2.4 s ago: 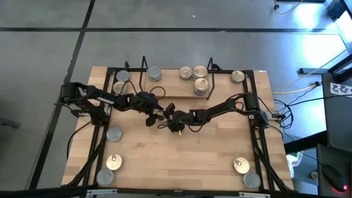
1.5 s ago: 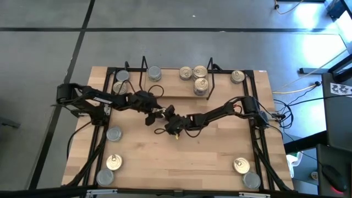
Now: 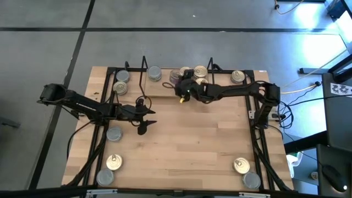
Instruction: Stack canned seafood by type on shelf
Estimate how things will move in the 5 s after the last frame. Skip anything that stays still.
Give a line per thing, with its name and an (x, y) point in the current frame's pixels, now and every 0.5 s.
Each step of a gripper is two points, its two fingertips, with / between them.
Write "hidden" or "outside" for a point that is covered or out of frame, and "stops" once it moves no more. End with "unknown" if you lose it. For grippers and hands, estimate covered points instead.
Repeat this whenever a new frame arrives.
gold-lid can with pink label: (175, 76) (178, 71) (180, 66) (180, 67) (182, 68) (183, 69) stops
robot's left gripper: (156, 113)/(157, 121) (156, 113)/(157, 121) (156, 112)/(157, 120) (156, 112)/(157, 120) (156, 112)/(157, 120) (156, 112)/(157, 120) (156, 112)/(157, 120) (156, 112)/(157, 120) (156, 112)/(157, 120) (157, 114)/(158, 123) (146, 126)/(146, 135)
robot's right gripper: (179, 82)/(180, 76) (181, 75)/(182, 69) (182, 72)/(184, 66) (184, 72)/(186, 66) (184, 73)/(186, 67) (186, 73)/(188, 67) (186, 78)/(188, 68) (188, 78)/(190, 68) (181, 90)/(183, 80) (175, 134)/(174, 123) (176, 141)/(176, 131)

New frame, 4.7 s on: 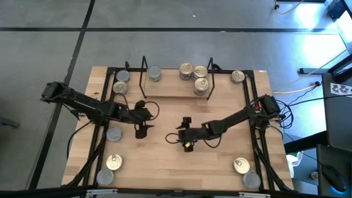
gold pull-tab can: (114, 162) (114, 162) hidden hidden hidden hidden (167, 140) (168, 139) (168, 138) (169, 136) (170, 134)
robot's left gripper: (153, 117)/(154, 126) (144, 132)/(143, 142) (127, 148)/(126, 158) (121, 152)/(120, 162) (115, 153)/(114, 163) (133, 148)/(133, 157) (165, 137)/(164, 146) (166, 132)/(165, 141) (169, 133)/(167, 142) (169, 131)/(168, 140) (170, 128)/(169, 136)
robot's right gripper: (176, 139)/(176, 129) (175, 143)/(175, 132) (173, 144)/(173, 133) (171, 143)/(172, 133) (172, 143)/(173, 133) (176, 147)/(176, 137) (182, 144)/(181, 134) (173, 143)/(173, 131) (175, 145)/(174, 134) (175, 150)/(172, 139) (177, 146)/(175, 136)

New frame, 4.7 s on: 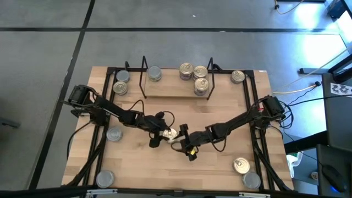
gold pull-tab can: (170, 135) (171, 134) (171, 133) (172, 131) (172, 130) (171, 121) (176, 102) (183, 90) stops
robot's left gripper: (170, 130)/(168, 138) (170, 128)/(169, 136) (170, 126)/(170, 134) (170, 126)/(171, 133) (166, 122)/(166, 130) (151, 121)/(152, 131) stops
robot's right gripper: (176, 150)/(173, 140) (177, 141)/(176, 132) (177, 139)/(175, 131) (174, 133)/(172, 128) (175, 135)/(174, 130) (172, 127)/(171, 121) (176, 104)/(176, 98) (184, 93)/(185, 87) (184, 94)/(186, 84) (184, 98)/(187, 87) (184, 113)/(185, 106)

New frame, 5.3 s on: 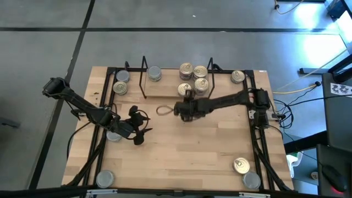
gold pull-tab can: (241, 165) (241, 165) (241, 165) (241, 165) hidden hidden hidden hidden (184, 137) (188, 139) (188, 139)
robot's left gripper: (151, 119)/(153, 128) (151, 119)/(153, 128) (151, 119)/(153, 128) (150, 124)/(152, 133) (153, 131)/(155, 140) (154, 137)/(155, 145) (154, 135)/(156, 144) (158, 132)/(159, 141) (165, 131)/(166, 140) (180, 138)/(181, 147) (187, 138)/(187, 147)
robot's right gripper: (184, 103)/(185, 100) (186, 98)/(186, 96) (204, 135)/(204, 132) (234, 162)/(235, 159) (242, 169)/(243, 167) (228, 166)/(229, 164) (202, 156)/(203, 153) (190, 144)/(191, 141) (185, 141)/(186, 138) (200, 155)/(199, 152) (199, 158)/(199, 155)

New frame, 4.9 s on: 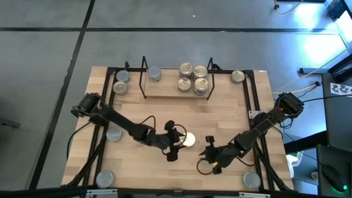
gold pull-tab can: (188, 139) (188, 139) (189, 137) (190, 134) (191, 133) (190, 131) (190, 130) (190, 129) (190, 128) (191, 134) (191, 136)
robot's left gripper: (185, 136)/(186, 146) (189, 134)/(189, 143) (190, 131)/(190, 140) (190, 129)/(191, 137) (190, 128)/(191, 135) (190, 127)/(191, 134) (190, 126)/(191, 133) (190, 126)/(191, 133) (189, 126)/(191, 133) (189, 127)/(190, 134) (179, 125)/(181, 133)
robot's right gripper: (200, 159)/(199, 156) (199, 158)/(198, 150) (196, 158)/(194, 147) (195, 149)/(194, 139) (196, 142)/(195, 134) (196, 138)/(194, 130) (196, 136)/(193, 129) (195, 133)/(193, 126) (192, 132)/(191, 127) (193, 139)/(192, 134) (194, 143)/(194, 138)

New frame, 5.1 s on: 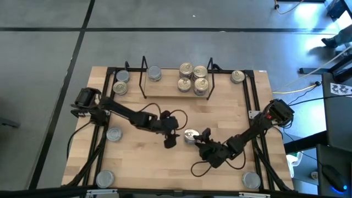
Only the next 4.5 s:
gold pull-tab can: (191, 136) (189, 125) (181, 115) (176, 106) (174, 99) (173, 91) (175, 84) (181, 79) (183, 79) (185, 80)
robot's left gripper: (178, 127)/(180, 135) (165, 127)/(166, 136) (160, 126)/(161, 134) (160, 123)/(162, 131) (161, 114)/(163, 122) stops
robot's right gripper: (194, 142)/(194, 137) (191, 132)/(191, 126) (182, 122)/(183, 116) (176, 111)/(177, 105) (176, 103)/(177, 97) (175, 98)/(175, 92) (177, 90)/(178, 84) (182, 86)/(184, 80) (184, 86)/(185, 80) (184, 89)/(186, 80)

